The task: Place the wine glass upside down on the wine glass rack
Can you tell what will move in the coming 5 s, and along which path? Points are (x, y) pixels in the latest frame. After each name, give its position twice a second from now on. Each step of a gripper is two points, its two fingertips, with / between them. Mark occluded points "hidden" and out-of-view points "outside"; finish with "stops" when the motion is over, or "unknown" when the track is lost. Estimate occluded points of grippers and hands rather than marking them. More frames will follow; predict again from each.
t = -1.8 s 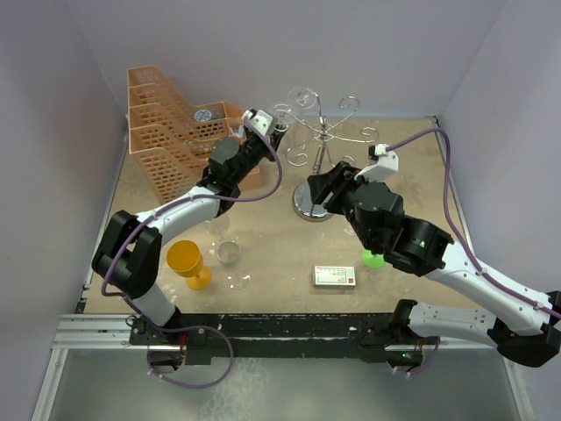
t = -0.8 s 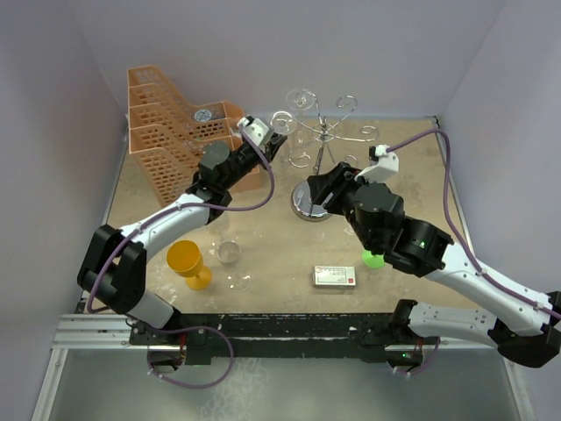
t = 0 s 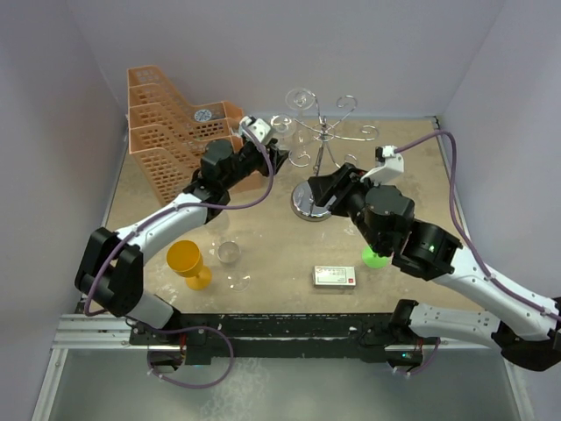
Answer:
clear wine glass: (218, 228) (218, 228) (218, 228) (218, 228) (219, 227) (230, 217) (256, 204) (270, 196) stops
robot's left gripper: (278, 141)/(290, 151) (226, 146)/(247, 151) (204, 200)/(217, 200) (215, 214)/(226, 214) (221, 213)/(225, 214) (233, 206)/(235, 206) (258, 193)/(259, 193) (256, 192)/(257, 193) (257, 195)/(257, 196) (256, 196)/(257, 197) (259, 200)/(260, 202)
robot's right gripper: (311, 178)/(330, 182) (316, 179)/(337, 182) (306, 191)/(327, 192) (301, 192)/(322, 194) (303, 192)/(324, 194) (300, 193)/(319, 195) (302, 185)/(314, 194) (294, 196)/(299, 207) (294, 192)/(294, 201) (286, 190)/(286, 198) (285, 187)/(285, 188)

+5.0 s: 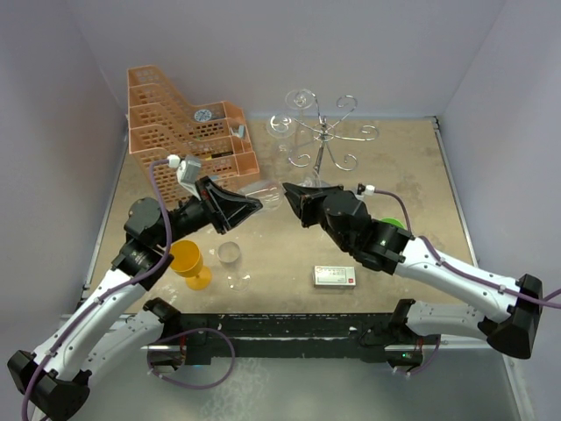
clear wine glass: (272, 192) (286, 204) (322, 209) (345, 199) (359, 183) (357, 173) (345, 174) (342, 176) (339, 178) (340, 178) (344, 180)
robot's left gripper: (259, 200)/(260, 202) (254, 204)/(262, 213) (253, 204)/(263, 212) (255, 200)/(265, 206) (254, 193)/(266, 198) (255, 186)/(268, 191) (252, 183)/(265, 188) stops
robot's right gripper: (285, 188)/(285, 188) (300, 196)/(300, 197) (332, 202)/(333, 202) (358, 185)/(359, 186) (366, 169)/(366, 169) (358, 160)/(358, 160) (342, 163)/(342, 163) (339, 165)/(339, 165) (337, 167)/(337, 167) (337, 168)/(338, 168) (342, 171)/(343, 171)

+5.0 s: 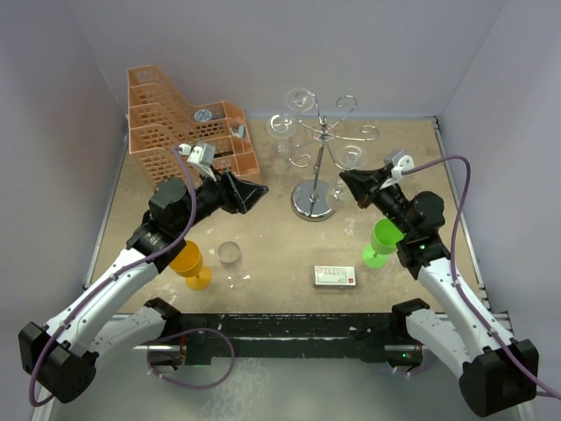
green wine glass: (384, 241) (384, 241) (384, 241) (384, 241) (384, 241) (387, 243) (388, 242) (387, 239) (387, 237) (399, 217) (432, 185)
robot's left gripper: (253, 183)/(266, 187) (253, 183)/(266, 187) (253, 183)/(266, 187) (244, 183)/(259, 187) (239, 185)/(254, 190) (236, 171)/(252, 177) (224, 159)/(241, 165) (223, 151)/(242, 156) (222, 150)/(241, 155) (224, 132)/(243, 138) (255, 111)/(264, 115)
robot's right gripper: (343, 170)/(344, 170) (346, 170)/(347, 169) (341, 174)/(351, 169) (353, 181)/(368, 177) (401, 190)/(411, 199) (400, 227)/(407, 236) (398, 225)/(405, 233) (390, 205)/(399, 215) (384, 213)/(387, 215) (395, 207)/(395, 207) (448, 184)/(448, 184)

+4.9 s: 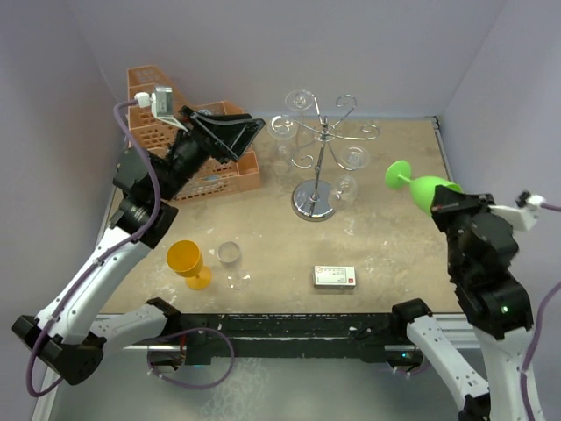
green wine glass: (426, 189) (470, 162) (450, 154) (433, 150) (412, 149) (403, 150) (401, 151) (389, 164) (372, 188) (367, 195) (363, 201)
robot's left gripper: (250, 114)/(261, 119) (345, 141)/(350, 145) (375, 134)/(378, 131) (379, 139)/(381, 132) (379, 129)/(378, 122) (374, 117)/(373, 116) (374, 117)/(374, 117) (370, 124)/(371, 124) (370, 153)/(371, 153) (376, 173)/(376, 174) (377, 180)/(378, 182)
robot's right gripper: (440, 185)/(440, 185) (490, 174)/(490, 174) (473, 171)/(473, 171) (456, 165)/(456, 165) (436, 164)/(436, 164) (423, 176)/(423, 176) (416, 184)/(424, 181) (429, 203)/(450, 195) (390, 188)/(413, 177) (369, 188)/(386, 179) (364, 186)/(368, 183)

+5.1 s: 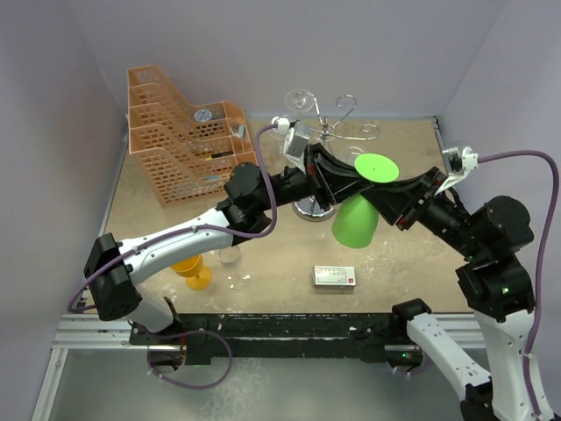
green wine glass: (362, 203) (359, 201) (361, 201) (361, 201) (372, 192) (394, 171) (401, 148) (402, 139) (396, 135) (382, 143) (374, 145)
robot's left gripper: (378, 181)/(378, 182) (377, 179)/(377, 180) (375, 178)/(375, 179) (377, 180)/(378, 186) (371, 180)/(373, 194) (329, 162)/(338, 174) (275, 153)/(291, 158) (267, 163)/(283, 168) (280, 166)/(295, 173) (282, 157)/(297, 163) (284, 155)/(300, 161)
robot's right gripper: (363, 186)/(367, 183) (357, 184)/(361, 180) (363, 180)/(363, 179) (365, 182)/(366, 182) (376, 174)/(376, 174) (412, 147)/(412, 147) (419, 124)/(420, 124) (409, 118)/(410, 118) (394, 119)/(395, 119) (382, 130)/(383, 129) (371, 132)/(371, 132)

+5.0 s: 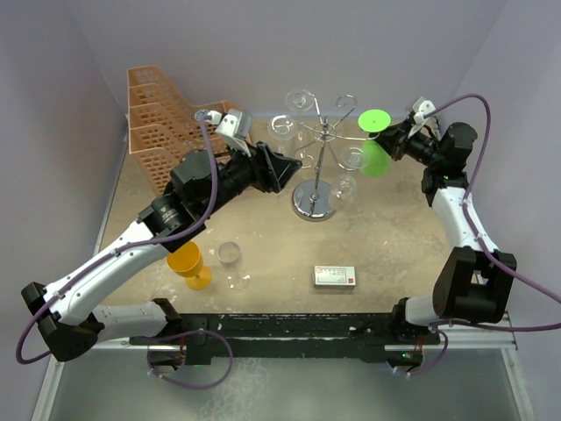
green wine glass: (374, 145) (371, 147) (366, 151) (364, 154) (364, 158) (360, 164) (359, 165) (363, 160) (366, 158) (371, 156) (372, 155)
robot's right gripper: (371, 132)/(372, 132) (368, 133)/(368, 132) (365, 137)/(365, 136) (361, 139)/(362, 139) (358, 143)/(358, 143) (356, 149)/(356, 149) (356, 151)/(356, 151) (360, 146)/(361, 146) (366, 142)/(367, 141) (373, 141)/(373, 140) (376, 139)/(376, 139)

